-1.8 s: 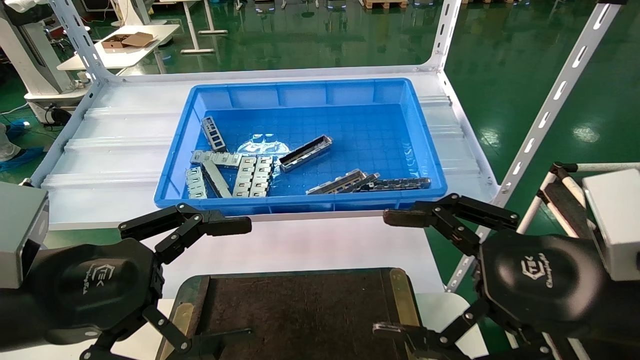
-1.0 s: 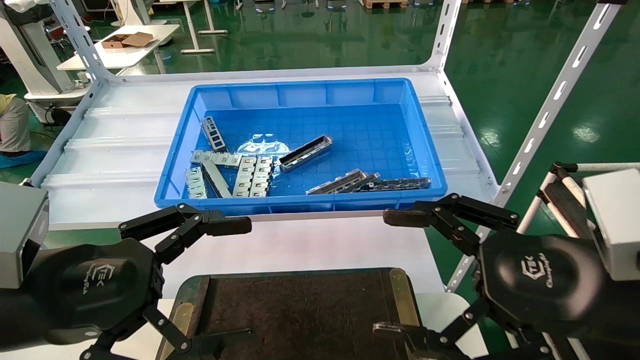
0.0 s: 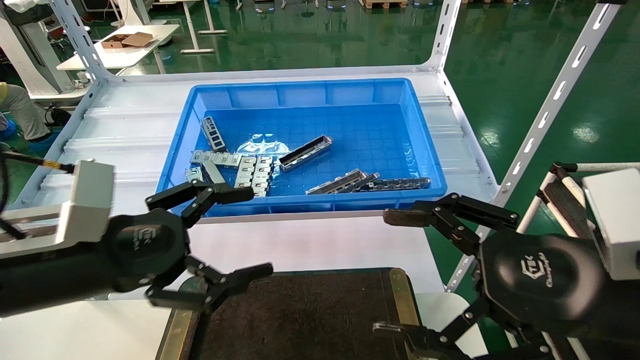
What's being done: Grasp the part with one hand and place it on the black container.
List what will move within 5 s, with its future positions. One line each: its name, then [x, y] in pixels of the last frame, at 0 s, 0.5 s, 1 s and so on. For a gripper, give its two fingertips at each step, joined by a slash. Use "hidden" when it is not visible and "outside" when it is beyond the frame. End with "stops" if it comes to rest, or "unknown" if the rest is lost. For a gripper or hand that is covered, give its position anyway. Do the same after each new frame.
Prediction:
silver metal bracket: [305, 153] [305, 153] [305, 153] [305, 153] [305, 153] [305, 153] [304, 152] [300, 144] [311, 153] [332, 175] [353, 198]
robot's left gripper: [262, 263]/[249, 201] [291, 190]/[269, 150] [303, 163]/[280, 132] [309, 160]/[285, 133] [306, 163]/[281, 139] [301, 166]/[277, 144] [297, 166]/[280, 151] [293, 158]/[285, 151] [299, 133]/[292, 127] [315, 142]/[309, 134] [335, 228]/[330, 218]
robot's right gripper: [384, 330]/[384, 216] [384, 330]/[384, 216] [384, 330]/[384, 216] [384, 330]/[384, 216] [384, 330]/[384, 216] [382, 327]/[382, 218] [372, 310]/[373, 229] [363, 284]/[364, 248] [362, 269]/[362, 261] stops

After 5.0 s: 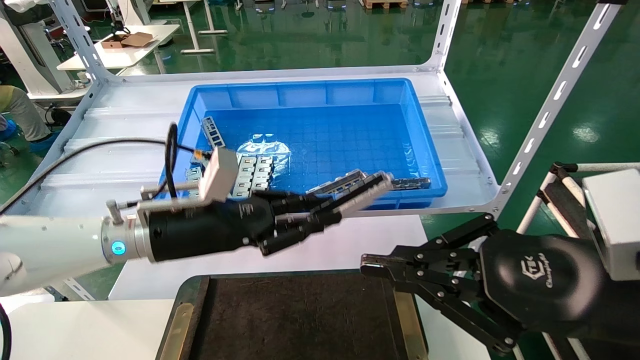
silver metal bracket: [353, 198] [348, 233] [343, 269] [338, 304] stops
robot's left gripper: [335, 228]/[330, 218] [359, 327]/[354, 316] [353, 335]/[346, 327] [340, 325]/[332, 321] [347, 322]/[339, 321] [345, 318]/[337, 318] [341, 316]/[333, 317] [340, 319]/[331, 321] [346, 317]/[330, 320] [354, 304]/[327, 307] [355, 305]/[322, 301]
robot's right gripper: [362, 268]/[362, 262] [362, 268]/[362, 262] [362, 268]/[362, 262] [362, 268]/[362, 262] [362, 268]/[362, 262] [362, 268]/[362, 262] [362, 268]/[362, 262] [362, 269]/[362, 261] [363, 284]/[364, 248] [372, 310]/[373, 228] [382, 327]/[382, 218]

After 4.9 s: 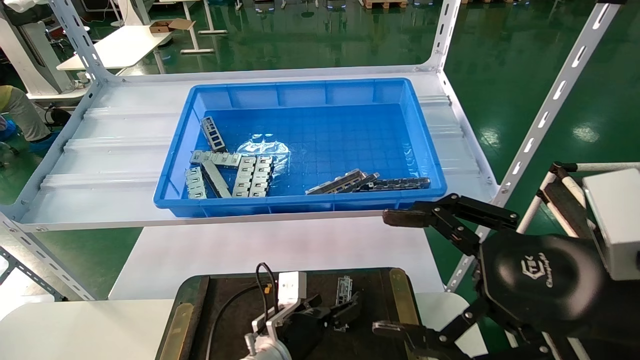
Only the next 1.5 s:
robot's left gripper: [355, 303]/[323, 301] [351, 319]/[318, 306] [338, 345]/[309, 317] outside/[308, 328]

